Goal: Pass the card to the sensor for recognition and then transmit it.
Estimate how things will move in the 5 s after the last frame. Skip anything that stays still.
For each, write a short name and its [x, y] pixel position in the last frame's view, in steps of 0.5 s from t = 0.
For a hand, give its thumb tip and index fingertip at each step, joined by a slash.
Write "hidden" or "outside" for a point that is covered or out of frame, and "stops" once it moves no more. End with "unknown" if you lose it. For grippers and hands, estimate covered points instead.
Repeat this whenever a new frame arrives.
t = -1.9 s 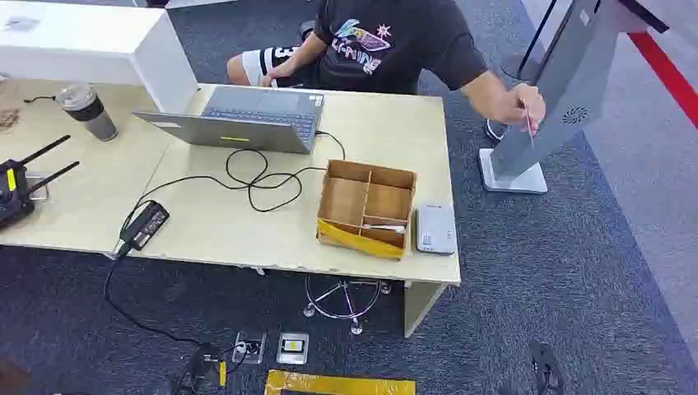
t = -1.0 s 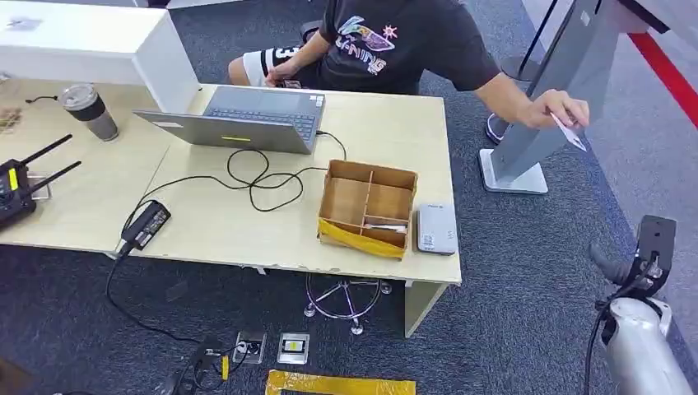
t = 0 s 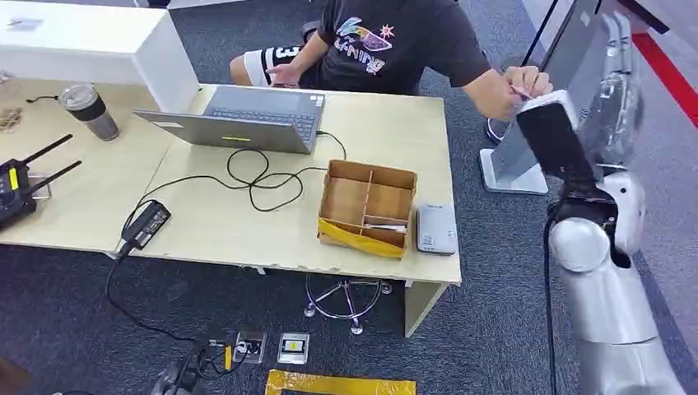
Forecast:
white ID card: [527, 97] [448, 94] [407, 116] hidden hidden hidden [395, 127] [396, 129] [415, 138] [445, 151] [475, 164]
right robot hand: [553, 118]/[607, 16] [402, 129]/[444, 23] [391, 132]/[413, 48] [384, 137]/[398, 64] [380, 142]/[394, 72] [383, 138]/[390, 97] [388, 133]/[389, 119] [391, 134]/[390, 121] [412, 142]/[412, 129] [445, 155]/[447, 142] [478, 168]/[483, 155]
human hand on the right: [518, 98]/[529, 91] [442, 96]/[449, 87] [407, 112]/[400, 106] [387, 126]/[373, 124] [380, 131]/[366, 132] [385, 125]/[371, 128] [381, 109]/[370, 114] [357, 83]/[353, 94] [347, 73]/[346, 87] stops

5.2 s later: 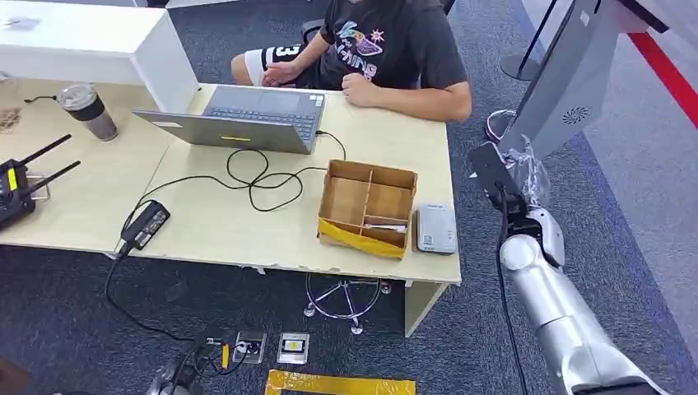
white ID card: [487, 169] [479, 189] [476, 202] [471, 213] [468, 223] [465, 234] [463, 240] [473, 226] [493, 190] [472, 200] [452, 209]
right robot hand: [492, 173]/[497, 160] [482, 192]/[487, 180] [475, 207]/[478, 198] [472, 218]/[474, 210] [470, 227]/[471, 220] [466, 236]/[467, 229] [465, 242]/[465, 235] [474, 229]/[475, 221] [493, 195]/[492, 185] [473, 205]/[472, 195] [454, 214]/[452, 205]
human hand on the left: [267, 67]/[261, 82] [263, 59]/[258, 80] [264, 59]/[259, 80] [265, 63]/[260, 81] [266, 68]/[263, 83] [268, 71]/[265, 84] [268, 70]/[265, 84] [265, 52]/[258, 68] [255, 9]/[242, 31] [255, 26]/[249, 43] [255, 43]/[256, 55]
human hand on the right: [346, 77]/[345, 92] [344, 77]/[342, 92] [344, 77]/[342, 92] [343, 77]/[342, 92] [342, 78]/[341, 92] [342, 79]/[341, 92] [342, 79]/[341, 92] [344, 78]/[342, 92] [349, 76]/[342, 93] [357, 100]/[355, 112] [364, 123]/[368, 131]

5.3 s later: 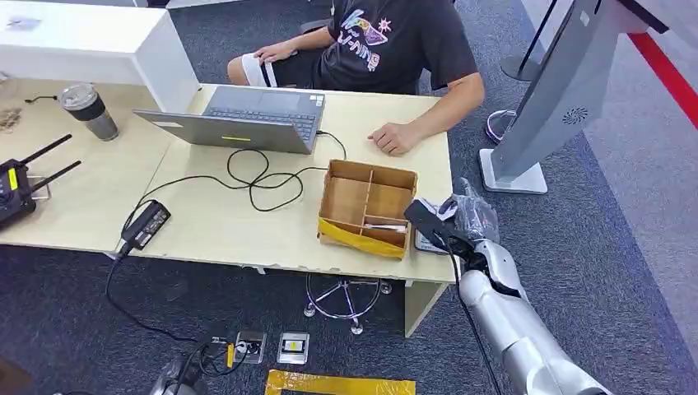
white ID card: [440, 215] [440, 219] [440, 224] [441, 225] [443, 226] [450, 213] [464, 180] [478, 146] [483, 101] [453, 63] [419, 79]
right robot hand: [442, 219]/[441, 211] [444, 225]/[443, 217] [446, 230]/[445, 222] [447, 232]/[446, 224] [448, 233]/[447, 225] [454, 220]/[453, 211] [467, 185]/[465, 175] [480, 150]/[476, 139] [484, 103]/[479, 91] [455, 63]/[448, 51] [418, 76]/[415, 64]
human hand on the right: [369, 137]/[376, 142] [368, 137]/[376, 142] [368, 137]/[375, 143] [374, 141]/[380, 147] [382, 145]/[386, 152] [389, 144]/[392, 151] [394, 132]/[397, 143] [399, 120]/[401, 135] [409, 98]/[411, 118] [412, 66]/[419, 91] [407, 70]/[414, 89]

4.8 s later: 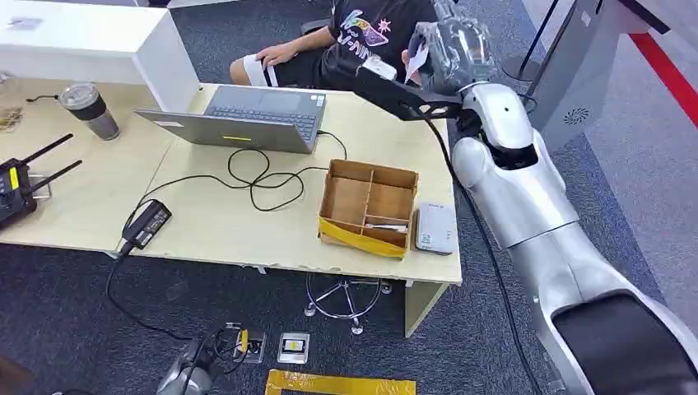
white ID card: [416, 62] [423, 105] [440, 108] [391, 74] [354, 73] [354, 108] [354, 115] stops
right robot hand: [417, 60]/[412, 49] [419, 100]/[419, 87] [442, 115]/[440, 91] [445, 119]/[451, 73] [417, 149]/[423, 91] [377, 199]/[374, 139] [351, 251]/[351, 180] [349, 271]/[360, 203] [354, 272]/[368, 207] [360, 268]/[375, 206] [368, 251]/[387, 191]
human hand on the right: [405, 53]/[412, 76] [410, 94]/[417, 107] [434, 100]/[436, 112] [396, 76]/[395, 75] [358, 73]/[356, 73] [347, 96]/[344, 112] [344, 101]/[340, 120] stops

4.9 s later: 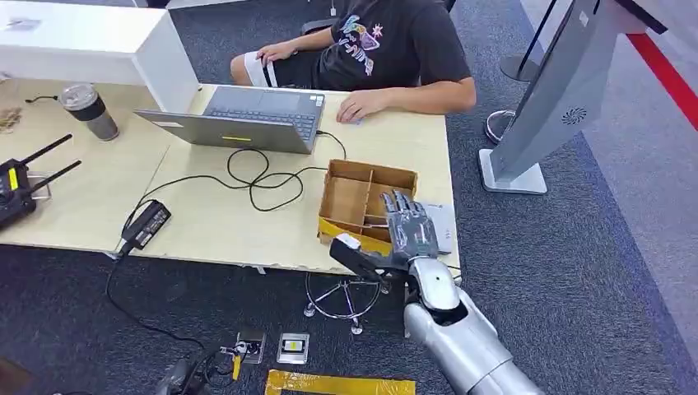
right robot hand: [365, 255]/[384, 194] [381, 235]/[400, 176] [382, 234]/[398, 184] [384, 234]/[396, 193] [385, 234]/[395, 200] [386, 234]/[395, 200] [387, 232]/[394, 204] [389, 229]/[393, 210] [391, 227]/[393, 215] stops
human hand on the right: [342, 104]/[338, 119] [341, 105]/[337, 119] [341, 105]/[337, 119] [341, 105]/[337, 119] [341, 105]/[337, 119] [340, 104]/[336, 117] [340, 103]/[336, 115] [340, 103]/[335, 114] [339, 102]/[335, 112] [339, 98]/[335, 108] [339, 94]/[335, 104]

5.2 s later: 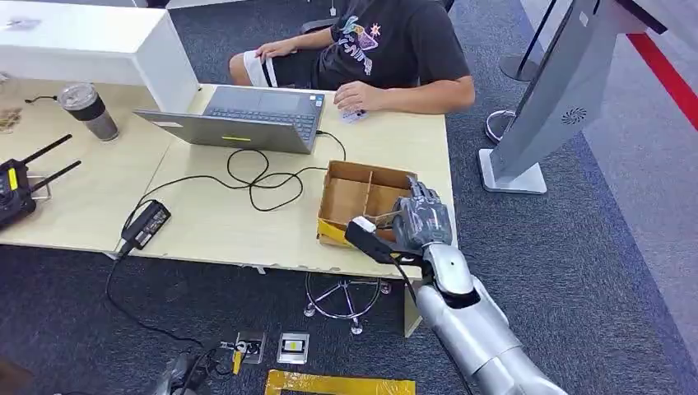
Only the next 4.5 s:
brown card: [386, 217] [387, 216] [388, 214] [394, 203] [404, 181] [410, 165] hidden [404, 13] [414, 47] [441, 77]
right robot hand: [393, 222]/[396, 211] [393, 220]/[395, 209] [393, 218]/[395, 207] [395, 209]/[396, 197] [406, 182]/[405, 170] [417, 157]/[412, 148] [428, 43]/[431, 31] [418, 14]/[419, 2] [421, 44]/[418, 29] [457, 96]/[466, 65]
human hand on the right: [339, 93]/[335, 103] [339, 93]/[335, 103] [339, 94]/[335, 103] [339, 94]/[335, 104] [339, 94]/[334, 104] [341, 100]/[336, 110] [368, 94]/[365, 108] [389, 75]/[380, 96] [405, 57]/[400, 72] [433, 84]/[443, 92]

